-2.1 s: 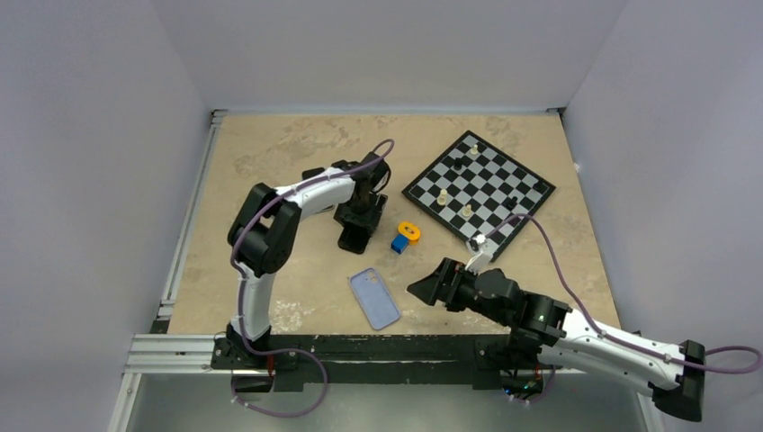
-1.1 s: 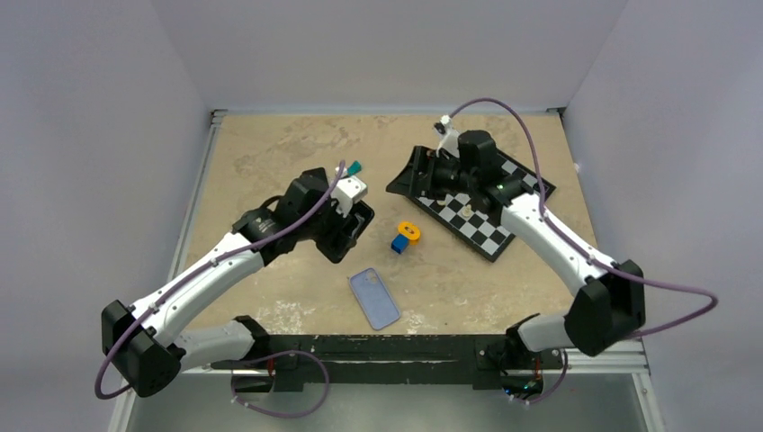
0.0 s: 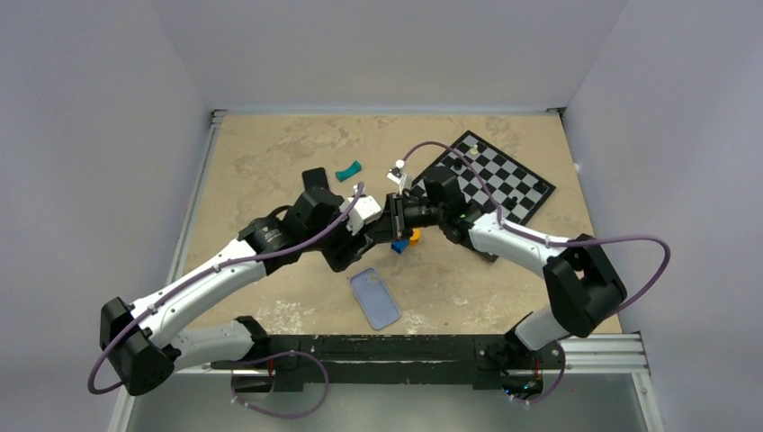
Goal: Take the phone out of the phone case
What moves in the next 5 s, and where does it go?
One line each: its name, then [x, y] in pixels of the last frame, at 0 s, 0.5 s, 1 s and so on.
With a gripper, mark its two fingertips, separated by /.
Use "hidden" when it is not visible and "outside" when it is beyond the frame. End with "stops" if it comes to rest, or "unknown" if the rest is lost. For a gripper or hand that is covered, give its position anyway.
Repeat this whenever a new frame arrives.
black smartphone: [360, 242] [377, 217] [393, 201] [384, 208] [377, 218] [387, 244] [380, 238] [378, 228] [385, 216] [384, 203] [383, 203]
black phone case: [360, 242] [377, 217] [393, 201] [384, 208] [377, 218] [387, 244] [380, 238] [378, 228] [385, 216] [384, 203] [383, 203]
robot's left gripper: [343, 230]/[360, 254] [313, 198]/[349, 205] [351, 218]/[365, 217] [374, 201]/[375, 201] [364, 215]/[366, 217] [377, 237]/[377, 238] [365, 223]/[369, 226] [370, 210]/[373, 212] [369, 223]/[373, 226] [387, 242]/[388, 242] [387, 240]/[388, 240]
robot's right gripper: [365, 239]/[366, 239] [389, 221]/[389, 222] [404, 209]/[404, 209] [398, 210]/[397, 210] [393, 236]/[398, 226] [392, 263]/[390, 256] [381, 255]/[380, 253] [377, 246]/[376, 245] [382, 234]/[382, 234] [379, 217]/[379, 217] [378, 223]/[378, 223]

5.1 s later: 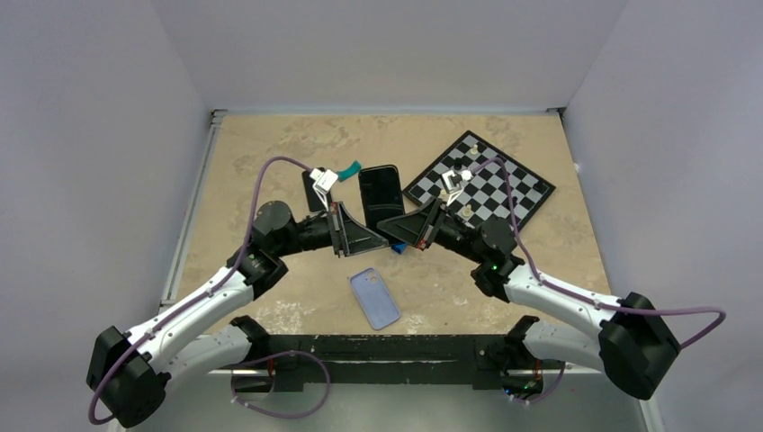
black smartphone: [383, 204] [383, 221] [384, 234] [385, 233] [391, 229] [397, 234] [401, 237] [399, 235] [392, 230] [393, 228] [391, 221]
black phone case: [383, 204] [383, 221] [384, 234] [385, 233] [391, 229] [397, 234] [401, 237] [399, 235] [392, 230] [393, 228] [391, 221]
robot's left gripper: [387, 240]/[387, 240] [382, 254]/[383, 256] [379, 267]/[379, 269] [374, 260]/[376, 267] [368, 261]/[370, 265] [375, 266]/[375, 269] [378, 267]/[377, 271] [375, 259]/[376, 261] [373, 258]/[375, 263] [377, 256]/[379, 260] [384, 253]/[385, 254]
robot's right gripper: [378, 223]/[378, 223] [384, 206]/[386, 199] [380, 212]/[380, 209] [382, 213]/[381, 211] [389, 208]/[388, 207] [394, 215]/[393, 213] [402, 219]/[399, 218] [395, 217]/[393, 216] [384, 206]/[381, 206] [379, 203]/[377, 202] [375, 196]/[373, 195]

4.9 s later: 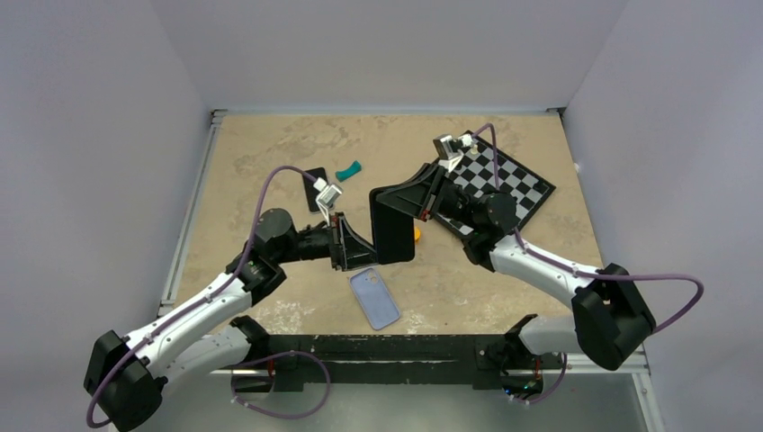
black smartphone: [392, 224] [383, 207] [383, 212] [397, 223] [402, 228] [403, 228] [403, 227] [382, 213] [357, 197] stops
black phone case: [392, 224] [383, 207] [383, 212] [397, 223] [402, 228] [403, 228] [403, 227] [382, 213] [357, 197] stops
robot's left gripper: [384, 252]/[386, 255] [365, 228]/[366, 228] [353, 233]/[358, 236] [355, 248]/[361, 257] [378, 252]/[380, 255] [384, 262]/[387, 263] [392, 260]/[396, 260] [399, 255]/[400, 255] [366, 227]/[367, 227] [364, 222]/[365, 221] [370, 222]/[371, 221]
robot's right gripper: [375, 197]/[374, 197] [375, 176]/[374, 176] [376, 180]/[373, 182] [394, 193]/[392, 194] [390, 195]/[389, 196] [391, 194]/[390, 195] [391, 194]/[390, 194] [389, 196]/[388, 197] [392, 215]/[393, 212] [384, 229]/[384, 227] [380, 227]/[380, 226]

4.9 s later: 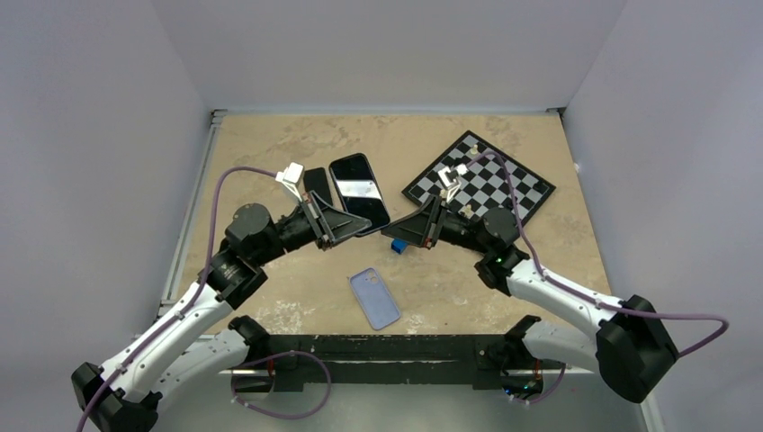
black smartphone: [359, 193] [358, 193] [363, 198] [361, 210] [319, 203] [282, 191] [290, 196] stops
black phone case: [359, 193] [358, 193] [359, 187] [390, 168] [403, 191] [388, 244] [375, 272] [369, 293] [373, 299] stops
robot's left gripper: [369, 221]/[369, 221] [369, 220]/[370, 219] [372, 219]/[372, 219] [377, 250]/[377, 249] [318, 219]/[320, 219] [291, 210]/[293, 209] [298, 214]/[299, 214] [290, 214]/[297, 209] [276, 208]/[294, 198] [281, 197]/[300, 188] [285, 198]/[304, 189]
robot's right gripper: [382, 228]/[382, 227] [374, 220]/[374, 220] [372, 214]/[371, 214] [400, 186]/[400, 187] [432, 203]/[433, 203] [405, 278]/[405, 277] [393, 294]/[394, 294] [387, 316]/[388, 316] [391, 313]/[392, 313] [391, 315]/[392, 316] [381, 314]/[396, 319]

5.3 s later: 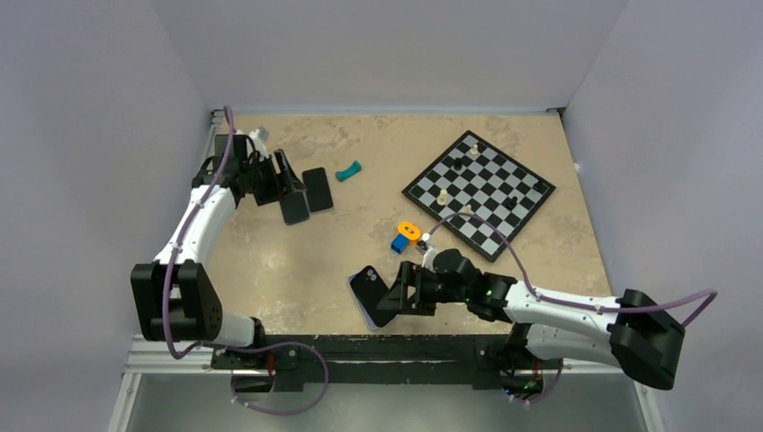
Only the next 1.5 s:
robot's left gripper: [285, 196]/[305, 188] [286, 193]/[307, 188] [284, 193]/[307, 189] [264, 164]/[291, 166]
robot's right gripper: [378, 306]/[397, 310] [380, 313]/[400, 311] [380, 312]/[400, 306] [415, 223]/[444, 213]

